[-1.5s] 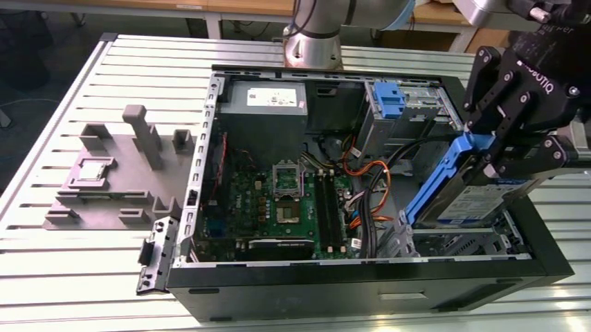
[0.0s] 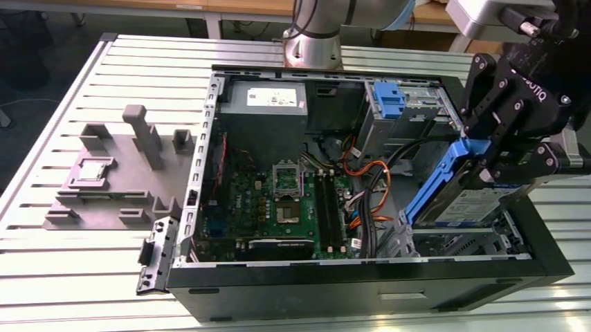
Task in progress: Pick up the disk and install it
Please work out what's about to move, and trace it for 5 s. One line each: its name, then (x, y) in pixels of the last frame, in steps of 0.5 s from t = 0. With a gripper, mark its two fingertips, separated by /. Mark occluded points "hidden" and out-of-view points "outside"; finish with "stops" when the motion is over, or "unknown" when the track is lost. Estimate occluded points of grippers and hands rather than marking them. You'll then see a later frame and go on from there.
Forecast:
hard disk in blue caddy: (477, 189) (476, 190) (475, 190) (474, 191) (473, 193) (471, 195) (470, 197) (468, 198) (467, 199) stops
gripper: (459, 162)/(468, 184) (458, 163)/(467, 185) (457, 164)/(467, 186) (456, 165)/(466, 187) (455, 167)/(464, 188) (453, 169)/(462, 191) (452, 171)/(461, 193) (451, 173)/(459, 194) (450, 174)/(458, 195) stops

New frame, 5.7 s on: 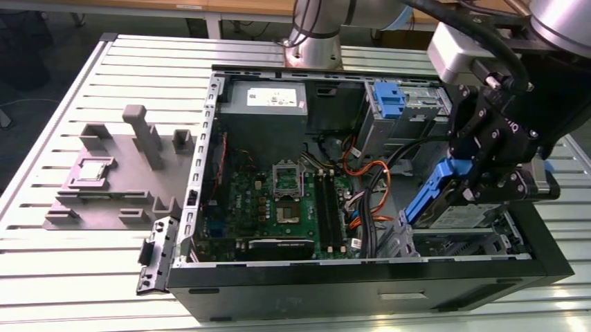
hard disk in blue caddy: (463, 205) (461, 206) (460, 208) (459, 209) (457, 211) (455, 213) (454, 214) (452, 216) (450, 217) stops
gripper: (446, 179)/(454, 200) (445, 181)/(453, 202) (443, 183)/(451, 204) (442, 185)/(449, 206) (440, 187)/(448, 208) (438, 189)/(446, 210) (437, 191)/(444, 211) (435, 193)/(443, 213) (434, 195)/(441, 215) (432, 197)/(439, 217) (431, 199)/(438, 219)

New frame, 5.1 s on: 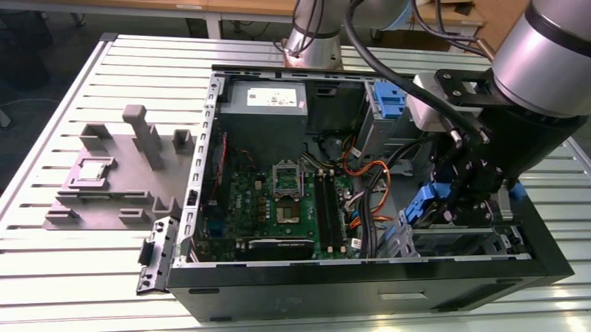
hard disk in blue caddy: (447, 220) (446, 222) (444, 224) (443, 225) (438, 229) (433, 233) (429, 237) stops
gripper: (431, 199)/(437, 219) (429, 201)/(436, 221) (428, 203)/(435, 223) (427, 204)/(434, 224) (427, 204)/(434, 224) (427, 202)/(435, 225) (426, 199)/(436, 228) (428, 205)/(433, 222) (430, 212)/(431, 216) stops

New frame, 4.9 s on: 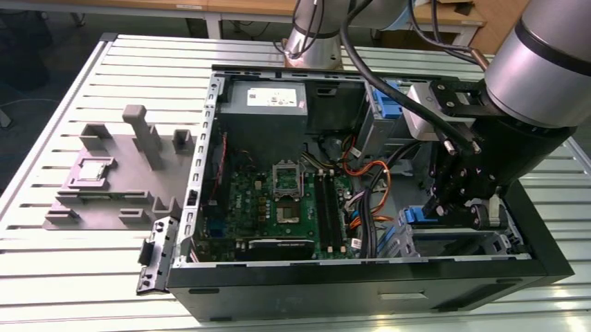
gripper: (431, 214)/(431, 214) (431, 214)/(431, 214) (432, 214)/(432, 214) (436, 214)/(436, 215) (436, 214)/(436, 214) (437, 213)/(437, 214) (438, 213)/(438, 213) (442, 213)/(442, 213) (451, 212)/(451, 213) (456, 212)/(456, 212) (460, 209)/(460, 209)

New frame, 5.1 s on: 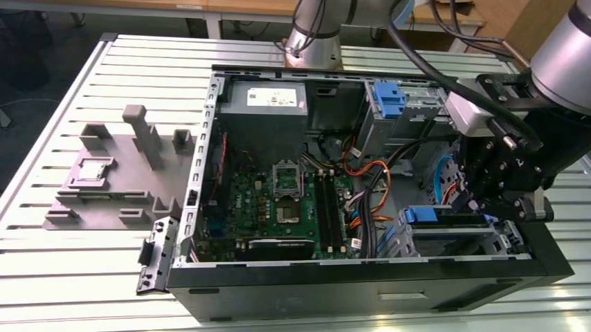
gripper: (460, 208)/(460, 208) (461, 207)/(461, 207) (461, 205)/(461, 205) (461, 205)/(461, 205) (465, 203)/(465, 203) (468, 199)/(468, 199) (472, 195)/(472, 196) (474, 193)/(474, 193) (475, 190)/(475, 190) (476, 189)/(476, 189) (482, 189)/(482, 189)

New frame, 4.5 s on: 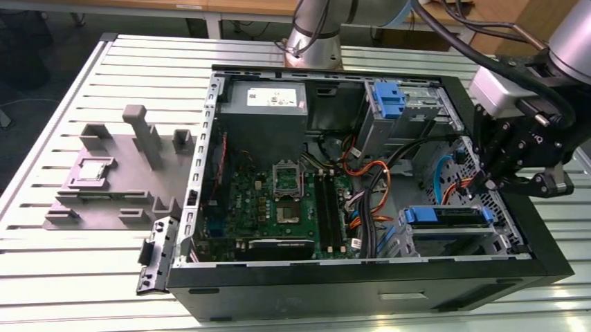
gripper: (476, 189)/(476, 189) (482, 189)/(482, 189) (484, 187)/(484, 187) (486, 184)/(486, 185) (487, 181)/(488, 181) (487, 180)/(487, 180) (487, 180)/(487, 180) (489, 179)/(489, 179) (489, 176)/(489, 176) stops

